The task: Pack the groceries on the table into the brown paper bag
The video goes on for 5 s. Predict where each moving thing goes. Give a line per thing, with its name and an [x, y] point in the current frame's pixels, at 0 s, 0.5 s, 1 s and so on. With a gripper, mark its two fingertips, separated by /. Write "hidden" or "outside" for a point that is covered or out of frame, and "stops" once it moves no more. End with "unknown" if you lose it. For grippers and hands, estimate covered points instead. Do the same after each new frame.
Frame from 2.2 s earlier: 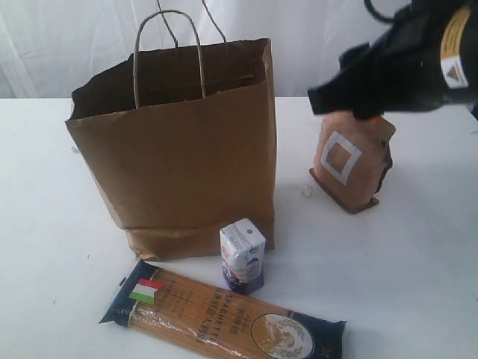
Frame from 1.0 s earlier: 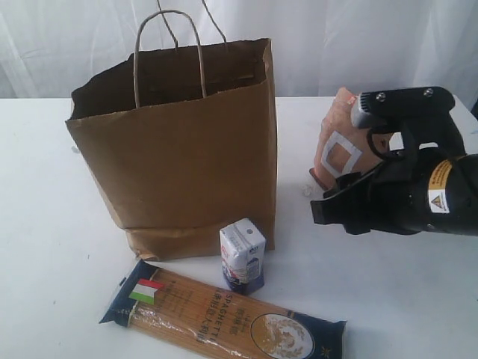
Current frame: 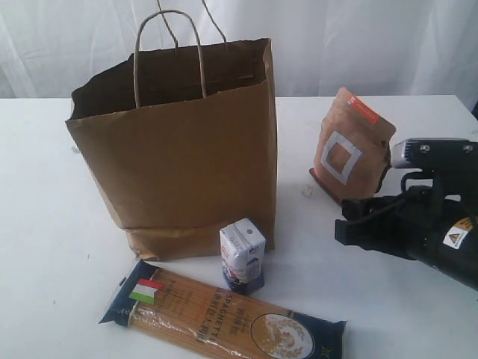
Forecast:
brown pouch with orange label: [353, 151] [353, 151] [354, 150] [356, 150] [354, 147] [352, 144] stops
robot's right gripper: [344, 207]/[383, 203] [321, 226]/[357, 223] [293, 205]/[325, 201] [301, 190]/[331, 189] [294, 193]/[323, 191] [300, 193]/[312, 192] [301, 192]/[311, 191] [290, 124]/[302, 123] [289, 40]/[302, 40] [236, 55]/[261, 53] [238, 25]/[288, 21]

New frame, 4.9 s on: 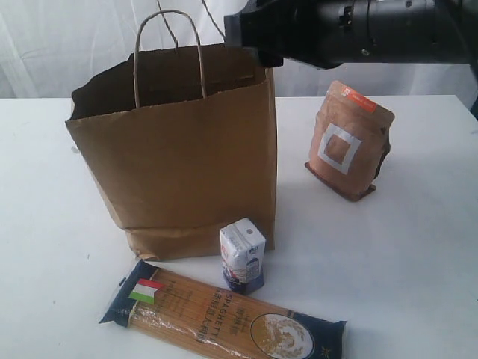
small white and blue milk carton: [243, 256] [243, 256] [243, 256] [243, 256] [243, 256] [243, 256] [243, 256] [243, 256] [243, 246] [243, 234] [241, 203]
robot's right gripper: [229, 32]/[278, 28] [316, 100]/[366, 87] [418, 197]/[469, 154] [439, 214]/outside [426, 293]/[469, 249] [392, 278]/[435, 240] [402, 200]/[445, 177] [294, 244]/[336, 221] [224, 257]/[271, 233] [231, 253]/[263, 237] [227, 210]/[263, 193]

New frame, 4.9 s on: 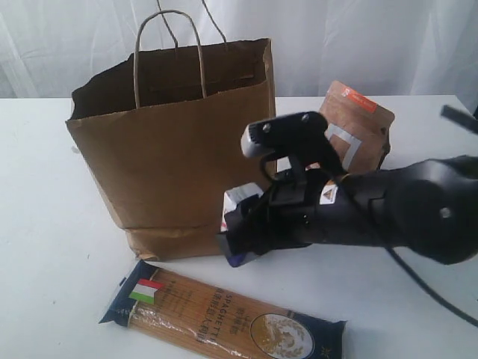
small white and blue milk carton: [243, 224] [239, 92] [236, 31] [232, 85] [238, 100] [241, 104] stops
robot's right gripper: [228, 225]/[263, 210] [241, 31]/[288, 13] outside [204, 69]/[240, 52] [201, 79]/[248, 56] [202, 66]/[251, 43] outside [372, 137]/[436, 111] [358, 226]/[416, 212] [389, 159]/[449, 148] [398, 113]/[447, 103]

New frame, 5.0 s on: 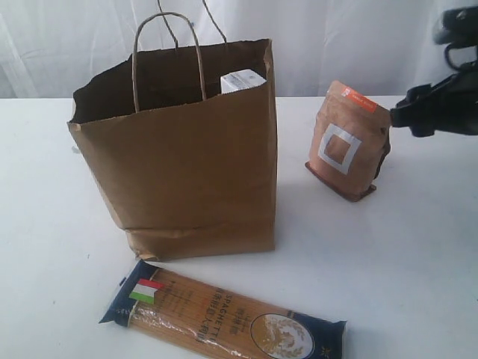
brown pouch with orange label: [350, 141] [350, 141] [350, 140] [349, 128] [362, 83] [346, 13] [253, 10] [199, 12] [178, 29] [142, 70] [149, 87]
robot's right gripper: [398, 113]/[447, 103] [367, 125]/[409, 114] [346, 147]/[376, 138] [345, 143]/[369, 135] [347, 78]/[371, 68] outside outside outside outside [128, 63]/[148, 46] [162, 43]/[187, 35]

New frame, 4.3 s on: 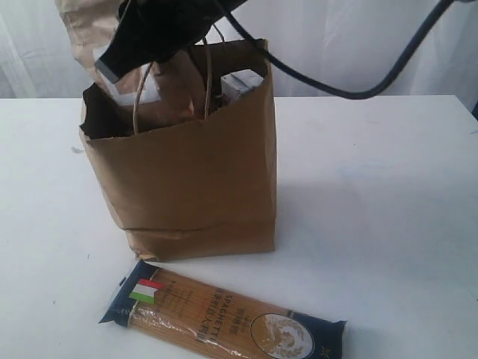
brown pouch with orange label: [140, 64] [146, 81] [153, 97] [159, 114] stops
robot's right gripper: [128, 48]/[148, 29] [147, 61]/[171, 49] [159, 55]/[184, 47] [122, 87]/[173, 67] [119, 49]/[185, 23] outside [374, 32]/[374, 32] [477, 215]/[477, 215] [457, 283]/[457, 283] [460, 277]/[460, 277] outside

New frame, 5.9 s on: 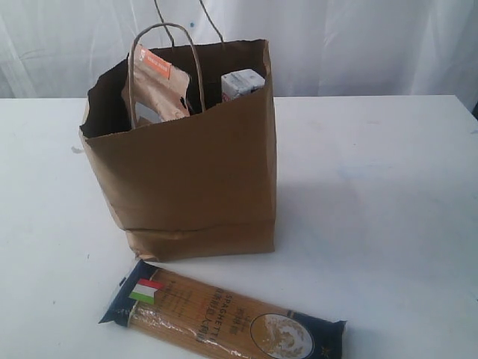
robot's left gripper: outside outside outside outside outside outside outside outside [91, 295]/outside [187, 281]/[197, 352] [231, 268]/[243, 328]

